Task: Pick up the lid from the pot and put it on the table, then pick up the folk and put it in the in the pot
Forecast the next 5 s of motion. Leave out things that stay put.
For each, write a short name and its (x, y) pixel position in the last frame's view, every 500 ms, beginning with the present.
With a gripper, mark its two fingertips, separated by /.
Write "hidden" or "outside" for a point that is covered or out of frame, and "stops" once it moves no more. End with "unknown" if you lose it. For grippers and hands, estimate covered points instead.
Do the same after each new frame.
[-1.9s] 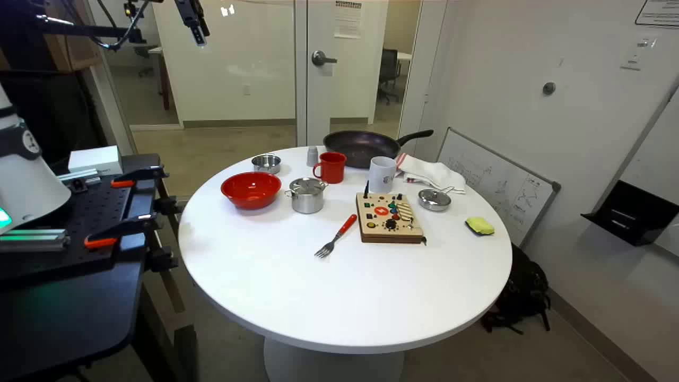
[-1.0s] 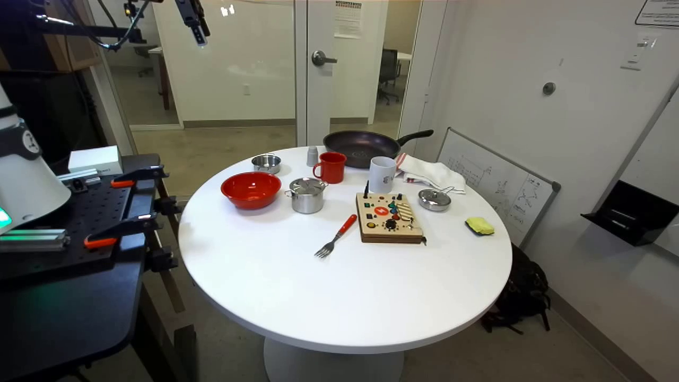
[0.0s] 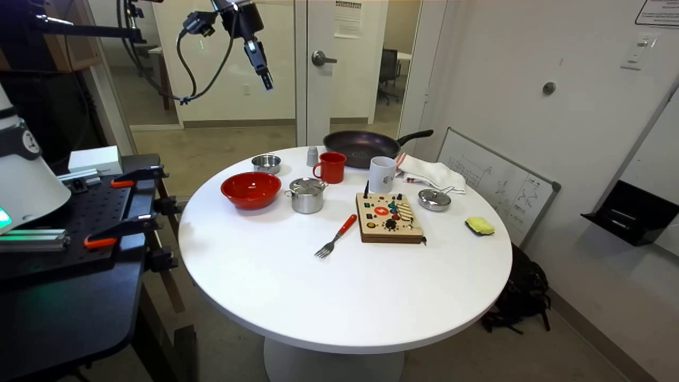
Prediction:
gripper: (272, 90)/(270, 83) (295, 116)/(294, 110) (299, 125)/(298, 118) (294, 137)/(284, 128) (302, 153)/(279, 145) (312, 160)/(281, 157) (316, 162)/(284, 161) (316, 163)/(284, 161) (317, 164)/(285, 161) (316, 165)/(284, 162) (316, 170)/(284, 168)

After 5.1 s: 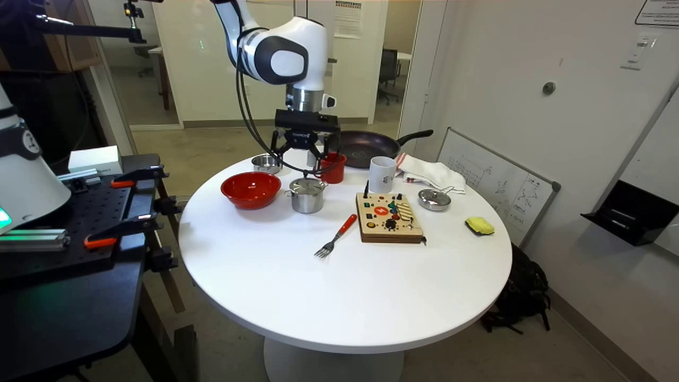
steel pot lid: (307, 186) (307, 186) (307, 186) (307, 186) (307, 186) (307, 186) (309, 186) (309, 186) (316, 181) (325, 175) (334, 170)
gripper: (316, 171)/(284, 169) (319, 175)/(288, 173) (325, 178)/(294, 177) (326, 179)/(296, 179) (327, 179)/(296, 179) (321, 184)/(298, 184) (314, 186)/(308, 185) (312, 186)/(310, 186) (316, 178)/(314, 178) (323, 166)/(321, 167) (339, 165)/(337, 165)

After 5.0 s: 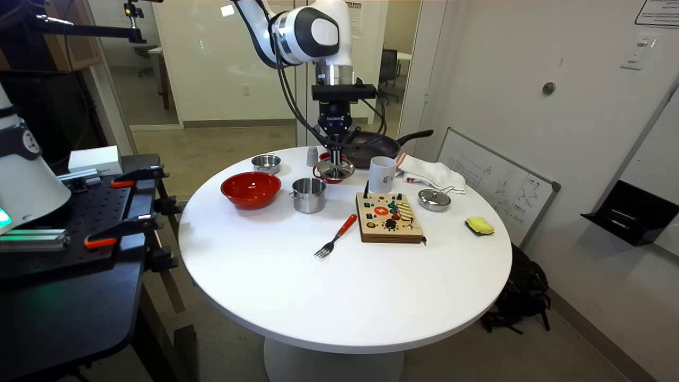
steel pot lid: (334, 170) (333, 176) (328, 183) (317, 192) (306, 201) (304, 208) (302, 214) (300, 221) (298, 224) (298, 230) (298, 232)
gripper: (339, 165)/(337, 165) (339, 172)/(336, 171) (332, 175)/(329, 175) (320, 181)/(319, 181) (310, 199)/(308, 198) (308, 204)/(306, 204) (305, 211)/(303, 211) (304, 218)/(302, 218) (302, 221)/(300, 220) (307, 220)/(296, 217) (332, 203)/(303, 195)

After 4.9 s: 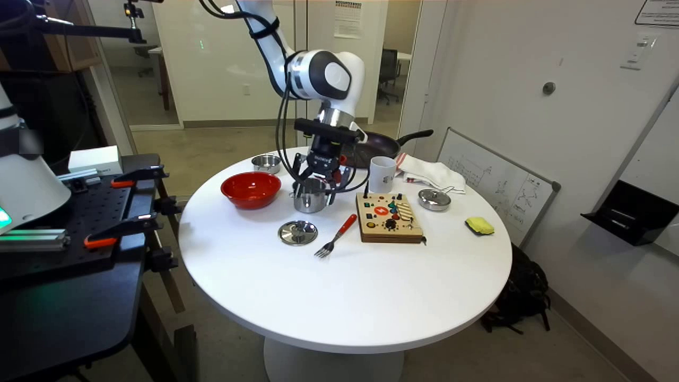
gripper: (327, 207)/(300, 199) (347, 196)/(314, 190) (346, 198)/(314, 191) (350, 203)/(319, 196) (345, 213)/(315, 203) (340, 216)/(311, 203) (336, 214)/(307, 203) (352, 220)/(321, 210) (357, 228)/(327, 217) stops

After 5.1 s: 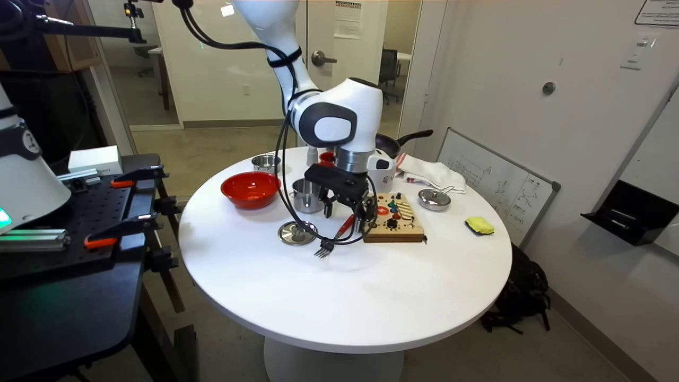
red-handled fork: (336, 236) (336, 236) (336, 236) (336, 236) (332, 233) (332, 233) (338, 222) (333, 194) (319, 184) stops
gripper: (358, 231)/(330, 218) (351, 236)/(324, 221) (350, 236)/(323, 222) (347, 236)/(328, 226) (342, 232)/(337, 229) (341, 233)/(336, 230) (345, 221)/(340, 219) (342, 198)/(337, 196) (326, 193)/(320, 192) (326, 189)/(320, 188) (327, 185)/(321, 184)

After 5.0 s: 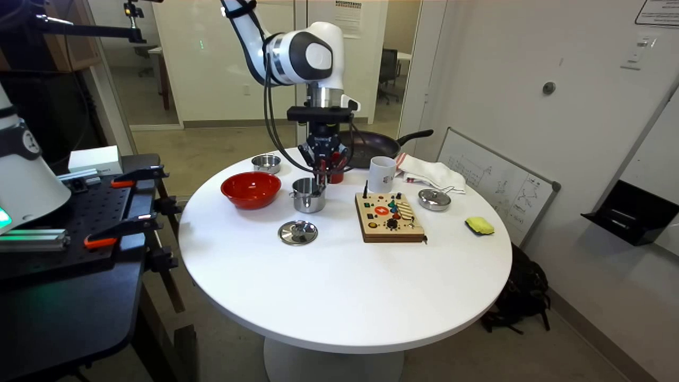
gripper: (327, 185)/(321, 184) (323, 174)/(318, 173) (325, 170)/(320, 169) (328, 166)/(323, 166) (326, 159)/(321, 159) (334, 165)/(329, 164) (333, 158)/(328, 157) (326, 155)/(321, 154) (324, 163)/(319, 162) (323, 168)/(318, 167) (324, 173)/(319, 172)

